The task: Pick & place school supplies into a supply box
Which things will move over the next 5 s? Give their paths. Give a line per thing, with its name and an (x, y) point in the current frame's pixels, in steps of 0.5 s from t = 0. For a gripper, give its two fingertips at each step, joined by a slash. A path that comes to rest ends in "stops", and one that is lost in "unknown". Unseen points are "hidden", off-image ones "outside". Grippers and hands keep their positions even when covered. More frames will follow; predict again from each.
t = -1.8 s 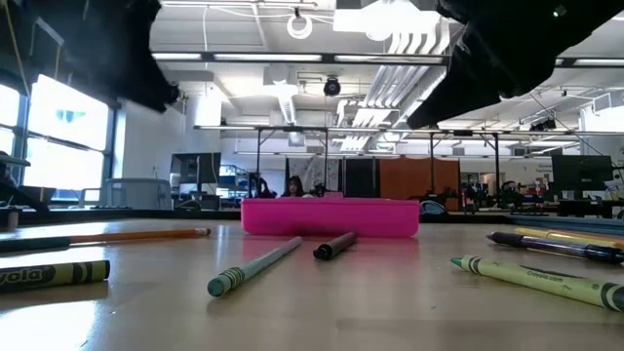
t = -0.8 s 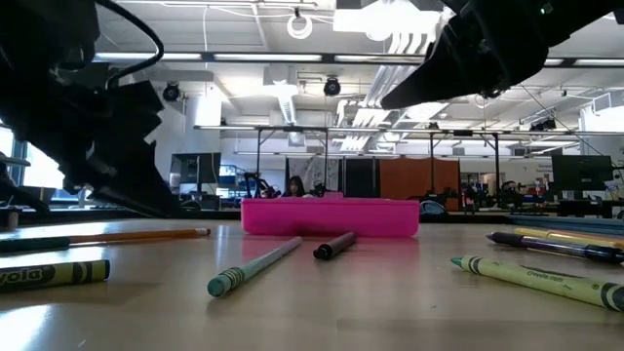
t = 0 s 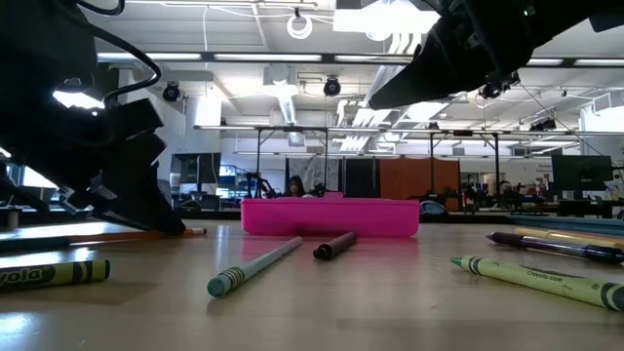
orange pencil: (123, 236) (123, 236) (122, 236) (133, 230) (202, 205) (271, 180) hidden hidden hidden hidden hidden
robot's left gripper: (169, 234)/(182, 234) (166, 240)/(179, 242) (168, 251)/(182, 253) (177, 241)/(179, 241) (245, 167)/(247, 166) (327, 182)/(329, 182) (386, 192)/(391, 193) (378, 173)/(383, 173) (299, 39)/(300, 34) outside (95, 112)/(98, 105)
robot's right gripper: (373, 103)/(372, 104) (372, 103)/(372, 104) (368, 107)/(368, 108) (367, 108)/(367, 109) (366, 106)/(366, 108) (419, 162)/(415, 160) (423, 162)/(418, 161) (429, 167)/(425, 167) (416, 158)/(415, 158) (406, 148)/(406, 149) (400, 143)/(400, 143)

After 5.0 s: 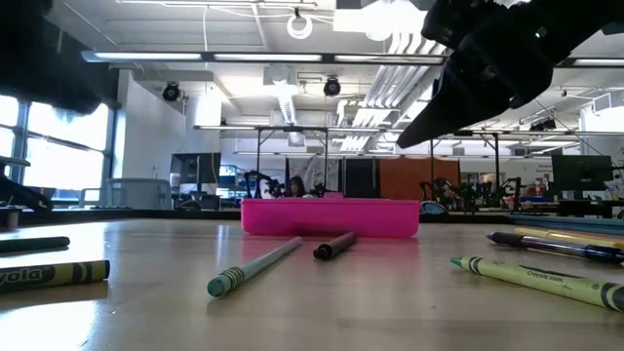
dark green marker: (23, 245) (24, 245) (25, 245) (25, 246) (25, 246) (25, 246) (46, 245) (73, 244) hidden hidden hidden
robot's left gripper: (95, 112)/(98, 105) (67, 215)/(72, 213) (67, 233)/(75, 231) (59, 233)/(70, 229) (40, 219)/(43, 215) (29, 226)/(30, 223) (36, 262)/(37, 263) (144, 223)/(145, 223) (305, 144)/(307, 144) (315, 192)/(317, 192) (318, 191)/(324, 192)
robot's right gripper: (400, 143)/(400, 143) (387, 142)/(388, 142) (383, 142)/(384, 142) (382, 141)/(384, 142) (381, 139)/(382, 140) (381, 139)/(382, 140) (381, 140)/(382, 140) (381, 140)/(382, 140) (397, 149)/(395, 150) (423, 150)/(416, 151) (426, 164)/(426, 165)

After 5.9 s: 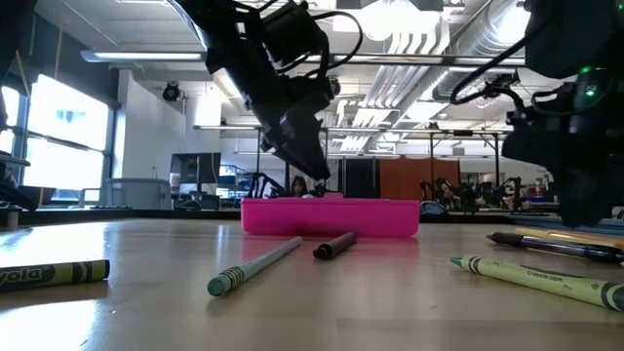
orange pencil: (585, 237) (585, 237) (585, 237) (570, 236) (465, 185) (402, 169) (336, 167) hidden hidden hidden hidden
robot's left gripper: (319, 177)/(327, 176) (319, 178)/(326, 177) (319, 178)/(327, 177) (320, 178)/(329, 175) (321, 162)/(331, 155) (298, 81)/(308, 72) (291, 71)/(301, 64) (282, 80)/(292, 75) (277, 85)/(288, 79) (270, 99)/(280, 94) (263, 107)/(273, 101)
robot's right gripper: (575, 224)/(587, 221) (590, 223)/(605, 219) (570, 252)/(583, 249) (545, 240)/(546, 239) (447, 176)/(447, 176) (380, 142)/(380, 142) (325, 188)/(325, 188) (320, 195)/(321, 192) (408, 169)/(406, 166) (530, 164)/(525, 157) (537, 179)/(534, 181)

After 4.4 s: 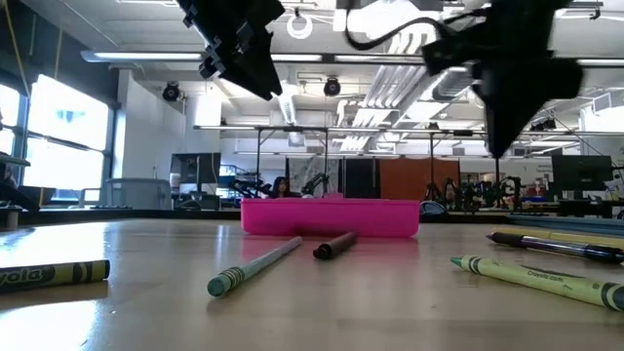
yellow marker: (565, 238) (565, 238) (565, 238) (565, 238) (565, 237) (478, 169) (376, 123) (347, 203) (350, 216) (351, 223) (351, 223)
robot's left gripper: (271, 97)/(282, 92) (262, 107)/(272, 102) (263, 106)/(273, 101) (263, 104)/(274, 100) (263, 104)/(274, 100) (263, 103)/(274, 99) (278, 93)/(289, 87) (285, 89)/(295, 82) stops
robot's right gripper: (500, 156)/(496, 149) (549, 166)/(544, 167) (533, 208)/(532, 209) (550, 224)/(550, 224) (546, 253)/(546, 250) (474, 181)/(474, 182) (361, 120)/(361, 120) (334, 201)/(334, 200) (339, 171)/(342, 171) (496, 165)/(496, 167) (503, 225)/(504, 223)

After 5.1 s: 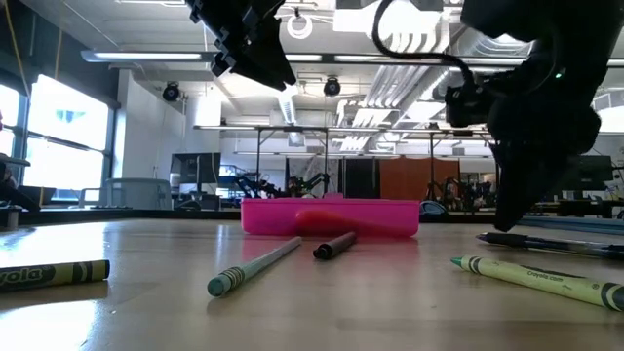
black ballpoint pen: (555, 245) (558, 244) (452, 177) (373, 154) (368, 195) hidden hidden hidden hidden hidden hidden
dark gray marker: (335, 246) (335, 246) (335, 246) (335, 246) (335, 246) (335, 246) (335, 246) (364, 237) (362, 201) (361, 164) (349, 175)
robot's right gripper: (500, 231)/(501, 228) (490, 245)/(492, 243) (450, 180)/(450, 180) (328, 126)/(328, 126) (328, 175)/(328, 174) (334, 157)/(327, 157) (348, 189)/(332, 186) (337, 260)/(321, 256) (333, 269)/(322, 266) (327, 195)/(323, 194) (312, 160)/(311, 159)

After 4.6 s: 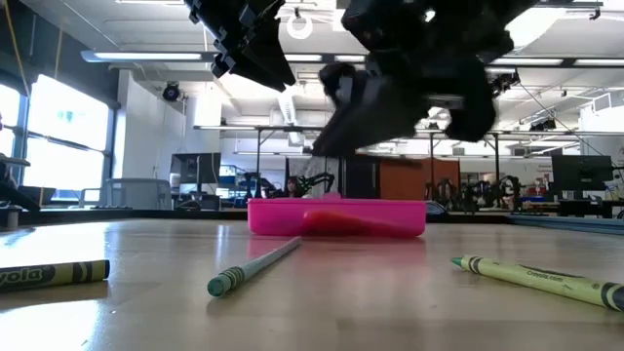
dark gray marker: (361, 157) (346, 180) hidden hidden hidden hidden hidden hidden hidden hidden hidden
light teal pencil: (255, 266) (255, 266) (255, 266) (255, 266) (255, 266) (254, 265) (249, 264) (242, 264) (298, 195) (321, 147) (349, 184)
robot's left gripper: (285, 90)/(294, 82) (285, 89)/(295, 81) (284, 90)/(294, 82) (289, 86)/(298, 77) (300, 76)/(308, 64) (300, 76)/(307, 64) (300, 76)/(307, 64) (299, 77)/(306, 65) (298, 78)/(305, 66) (298, 78)/(306, 67) (289, 81)/(299, 72)
robot's right gripper: (321, 158)/(319, 157) (304, 171)/(304, 170) (297, 184)/(297, 181) (308, 119)/(293, 120) (248, 195)/(228, 193) (252, 243)/(236, 239) (263, 268)/(253, 265) outside/(247, 349) (272, 221)/(271, 221) (305, 148)/(305, 148) (323, 203)/(323, 203)

